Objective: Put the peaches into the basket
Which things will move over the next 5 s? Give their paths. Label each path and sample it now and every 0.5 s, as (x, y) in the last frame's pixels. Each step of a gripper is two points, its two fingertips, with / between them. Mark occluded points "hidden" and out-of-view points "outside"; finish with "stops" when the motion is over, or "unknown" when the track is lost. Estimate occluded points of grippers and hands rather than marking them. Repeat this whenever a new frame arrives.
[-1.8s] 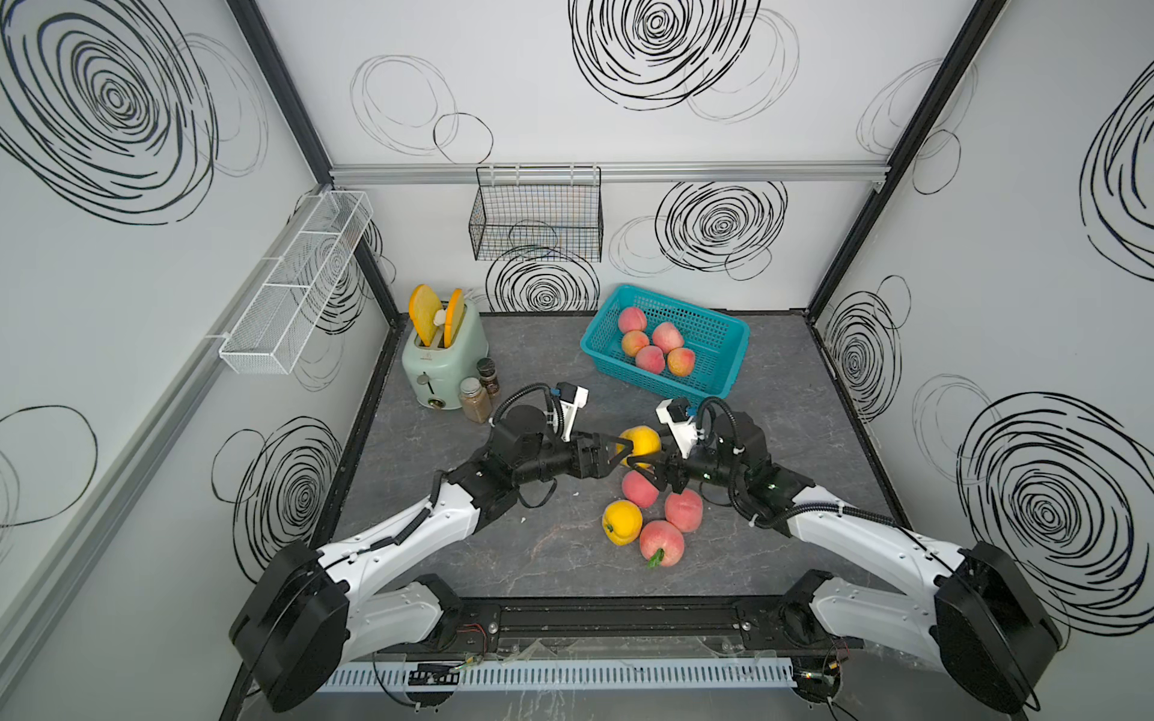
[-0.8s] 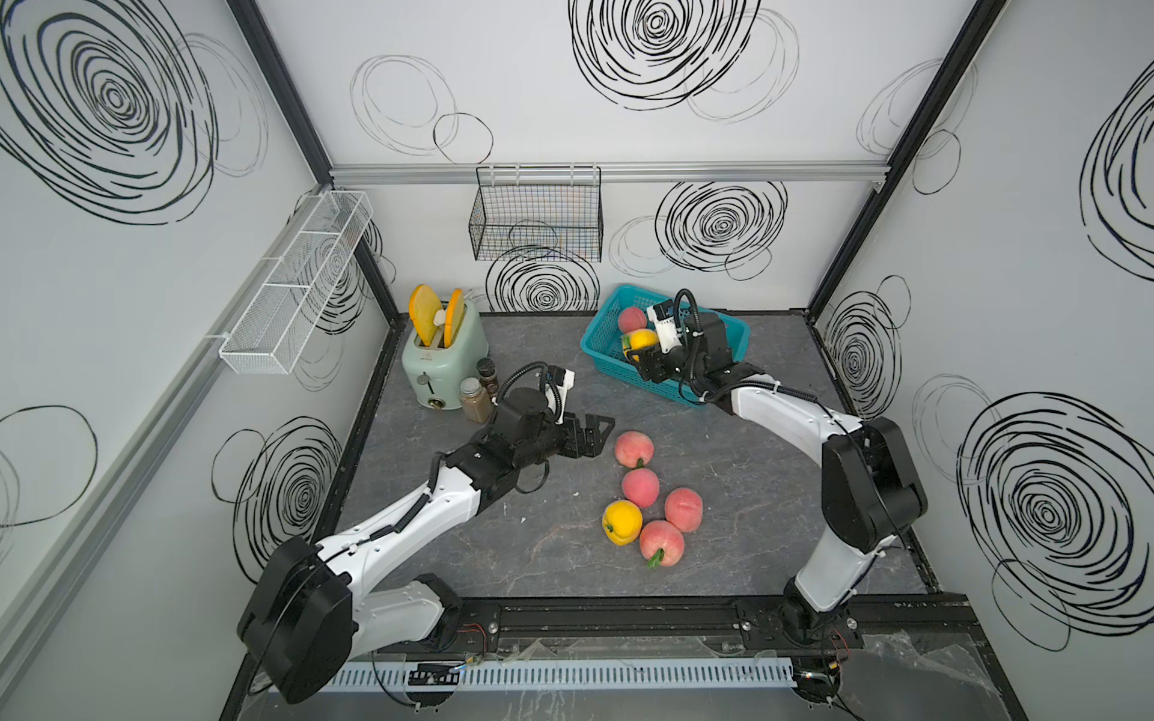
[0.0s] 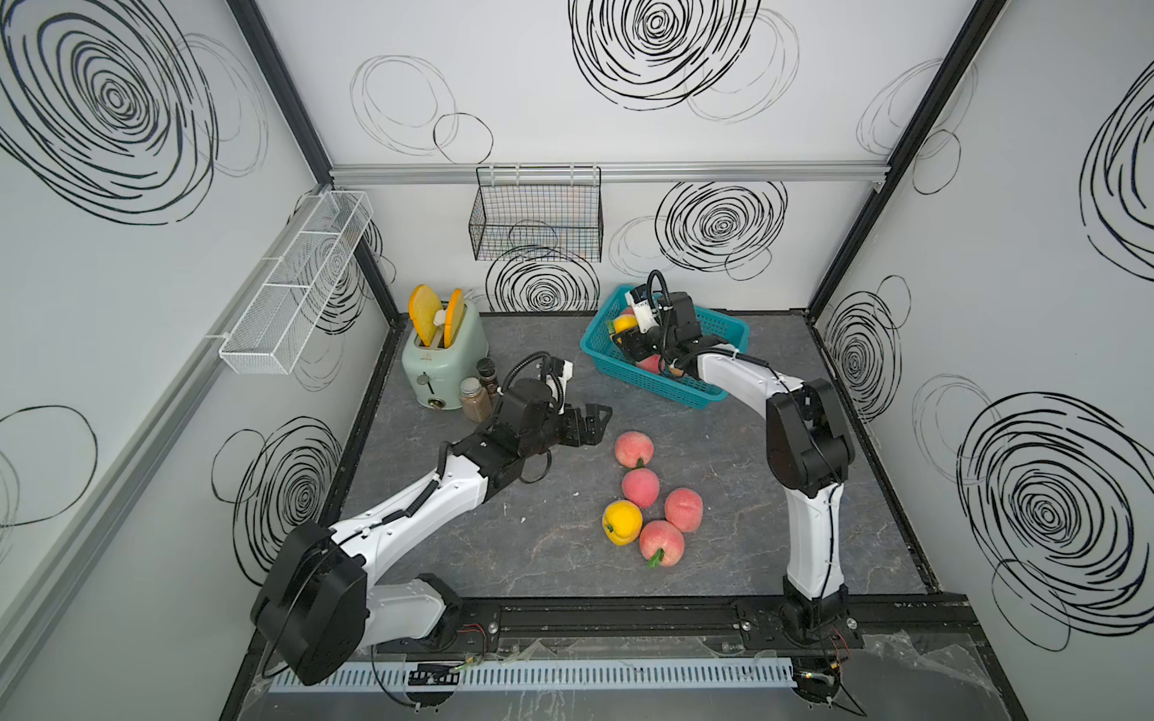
yellow peach: (627, 330) (622, 333) (621, 333) (620, 333) (617, 335) (614, 337) (613, 353) stops
left gripper: (608, 422)/(611, 409) (606, 424)/(611, 411) (604, 422)/(608, 408) (604, 422)/(608, 406) (604, 422)/(608, 406) (604, 422)/(609, 406) (603, 423)/(608, 406) (602, 436)/(607, 417) (602, 469)/(611, 449) (605, 502)/(616, 482) (603, 515)/(614, 493)
right gripper: (613, 339)/(620, 332) (608, 342)/(617, 333) (606, 342)/(615, 333) (606, 342)/(615, 333) (604, 343)/(616, 333) (603, 344)/(617, 332) (605, 346)/(618, 333) (615, 371)/(627, 361) (623, 418)/(634, 410) (620, 446)/(631, 436) (617, 451)/(631, 437)

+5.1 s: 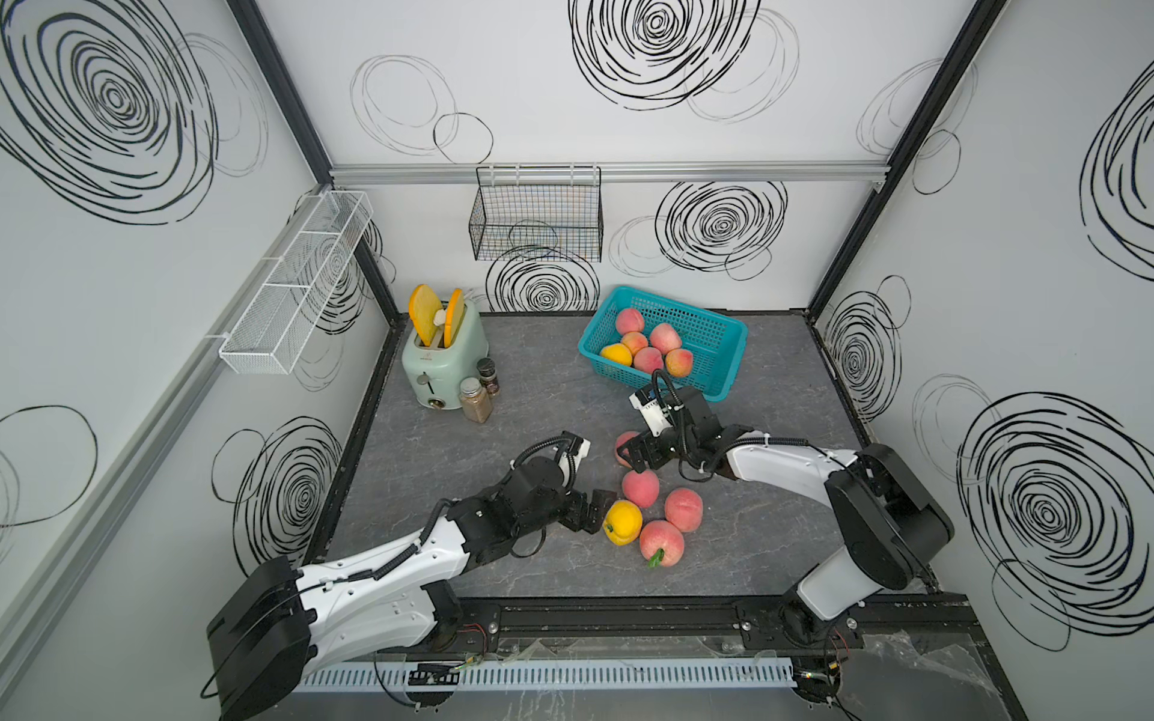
pink peach: (635, 449) (633, 449) (633, 441) (633, 429) (632, 400) (639, 365) (646, 330) (646, 321) stops
left gripper: (604, 516)/(615, 494) (604, 516)/(615, 494) (603, 515)/(614, 493) (603, 513)/(613, 491) (604, 505)/(615, 486) (606, 490)/(616, 472) (608, 474)/(617, 458) (609, 465)/(617, 449) stops
right gripper: (617, 452)/(631, 438) (618, 456)/(629, 443) (618, 449)/(629, 437) (618, 438)/(629, 428) (618, 409)/(629, 400) (625, 372)/(634, 365) (631, 335)/(640, 330) (631, 324)/(640, 319) stops

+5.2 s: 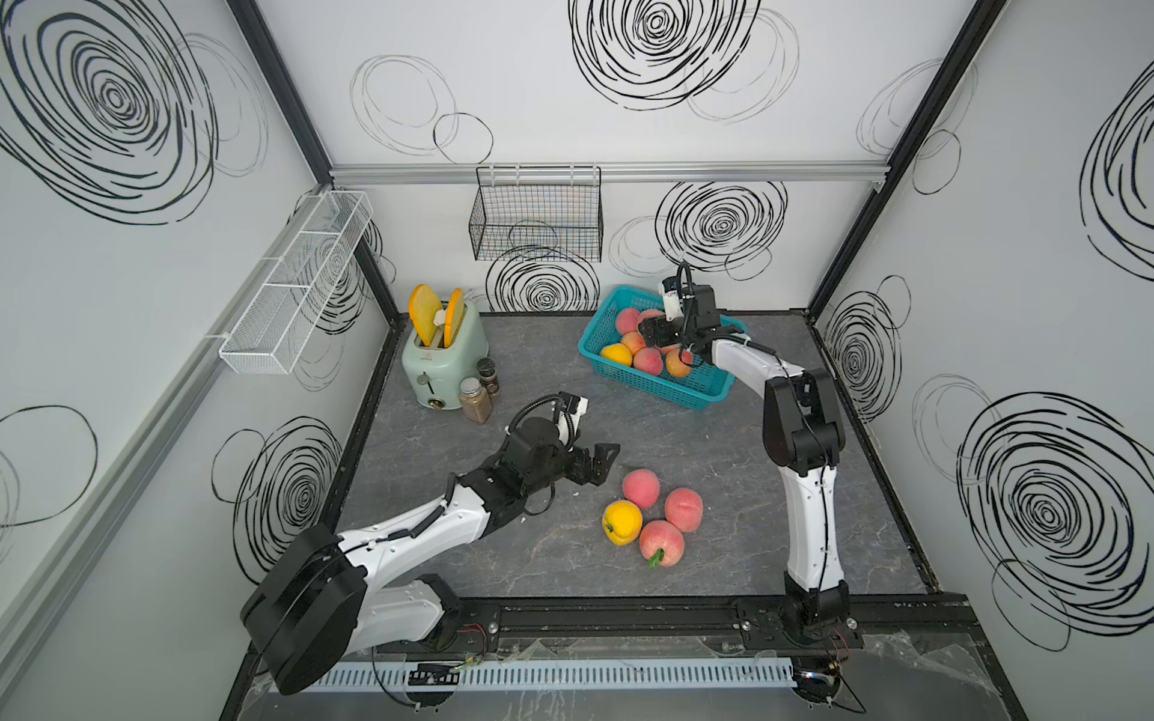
left gripper: (611, 461)/(620, 445) (611, 461)/(620, 444) (606, 463)/(615, 444) (597, 481)/(607, 459) (600, 504)/(610, 482) (604, 518)/(614, 496) (608, 532)/(618, 510) (619, 540)/(627, 519) (627, 544)/(633, 526) (633, 542)/(635, 523) (635, 538)/(636, 520)
right gripper: (638, 326)/(649, 319) (637, 326)/(649, 319) (636, 331)/(647, 325) (634, 373)/(645, 366) (632, 419)/(644, 414) (634, 441)/(647, 436) (637, 463)/(649, 458) (639, 470)/(651, 466) (642, 479)/(655, 476) stops

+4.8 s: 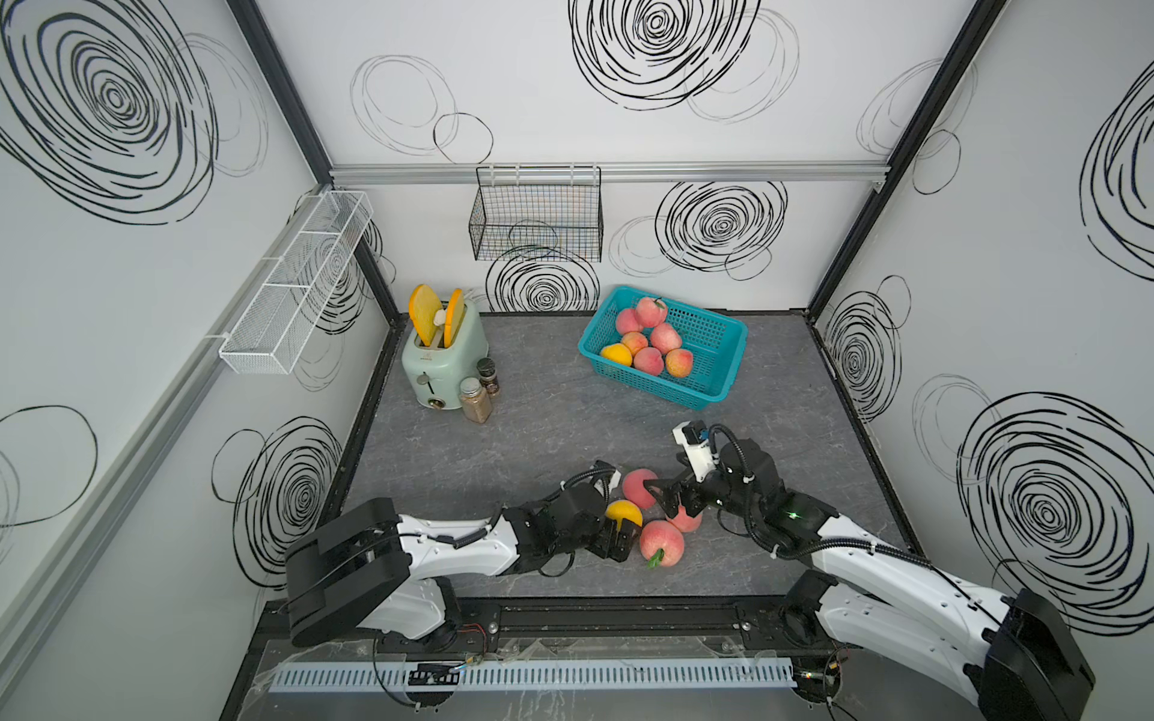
yellow peach: (622, 521) (622, 521) (621, 518) (614, 502) (607, 487) (610, 485) (617, 485) (621, 484) (622, 483) (622, 483) (631, 465)
left gripper: (635, 541)/(637, 521) (635, 534)/(634, 519) (634, 525)/(632, 515) (627, 507)/(624, 499) (619, 489)/(616, 485) (623, 487)/(619, 483) (628, 485)/(625, 482) (631, 485)/(628, 481) (633, 485)/(629, 481) (633, 485)/(629, 479) (623, 478)/(619, 471)
right gripper: (642, 483)/(655, 479) (643, 483)/(655, 478) (644, 483)/(655, 478) (641, 486)/(652, 481) (637, 489)/(648, 486) (631, 497)/(642, 491) (624, 502)/(634, 495) (615, 504)/(627, 495) (609, 503)/(621, 493) (609, 499)/(618, 492) (618, 479)/(626, 472)

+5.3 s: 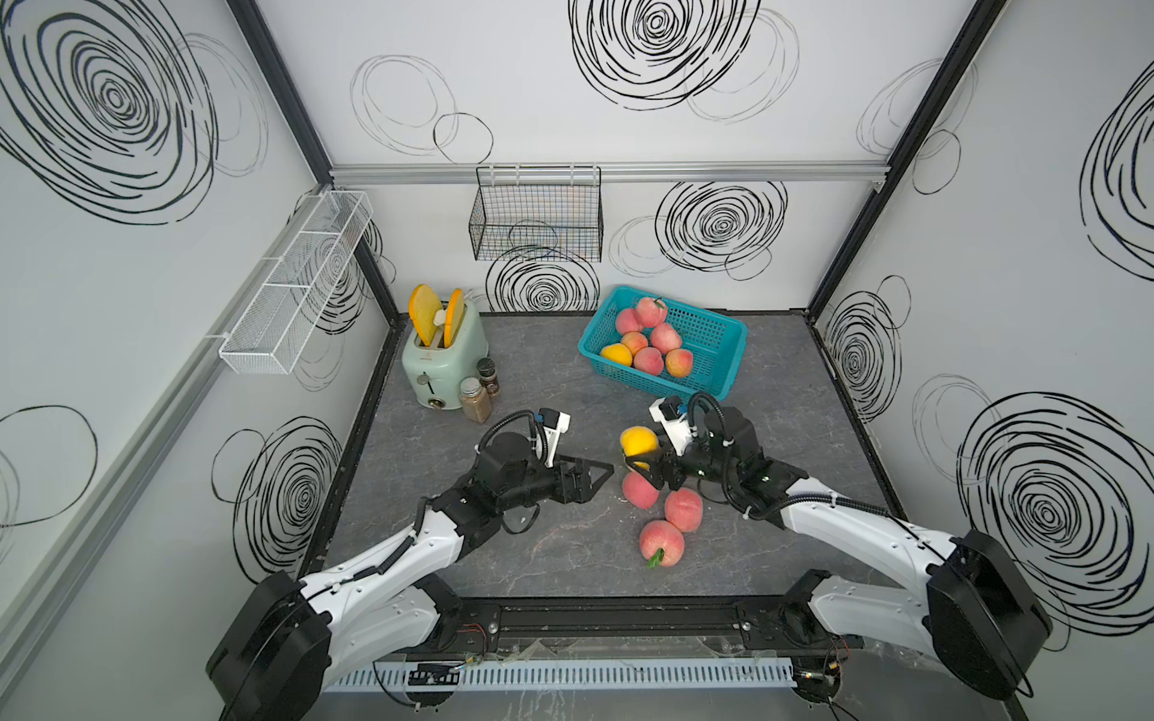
yellow peach: (640, 447) (645, 396) (656, 347) (648, 328) stops
left gripper: (613, 470)/(609, 465) (601, 466)/(600, 459) (607, 452)/(608, 443) (620, 427)/(620, 420) (624, 424)/(625, 416) (625, 425)/(627, 416) (626, 426)/(628, 417) (622, 431)/(626, 421) (609, 444)/(614, 434) (603, 469)/(611, 454) (607, 490)/(616, 470)
right gripper: (626, 460)/(633, 452) (629, 407)/(638, 401) (642, 356)/(650, 349) (634, 335)/(643, 328) (632, 330)/(641, 324) (634, 330)/(643, 324) (634, 332)/(645, 325) (636, 332)/(648, 325) (647, 326)/(659, 320) (662, 375)/(675, 371) (663, 430)/(676, 428)

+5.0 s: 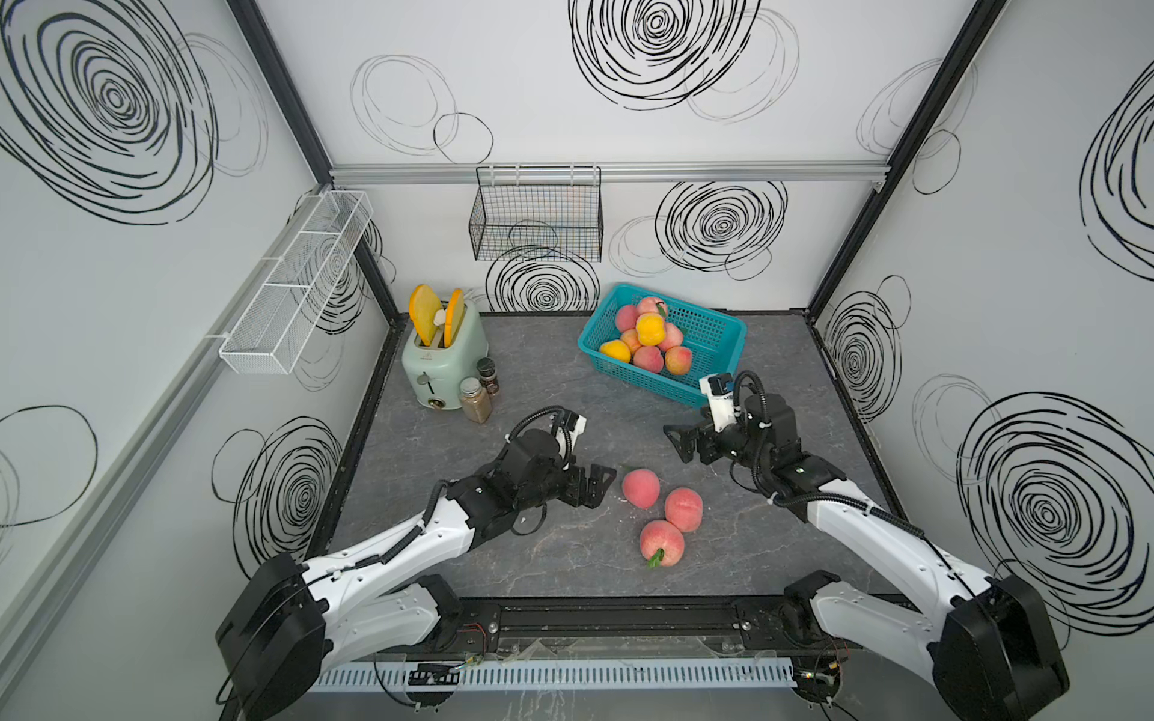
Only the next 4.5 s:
pink peach: (640, 487) (640, 487) (640, 487) (640, 487) (642, 487) (643, 488) (644, 488) (641, 485) (628, 473) (602, 459)
left gripper: (606, 488)/(615, 469) (625, 502)/(633, 482) (640, 502)/(647, 484) (652, 499)/(655, 481) (656, 499)/(660, 481) (658, 499)/(660, 483) (658, 496)/(658, 483) (656, 488)/(654, 479) (644, 474)/(640, 468) (617, 459)/(613, 453)
right gripper: (664, 427)/(676, 425) (659, 456)/(672, 455) (662, 469)/(675, 468) (665, 472)/(678, 472) (665, 472)/(678, 472) (665, 472)/(678, 472) (668, 472)/(680, 472) (668, 470)/(680, 470) (662, 474)/(675, 473) (647, 484)/(659, 481)

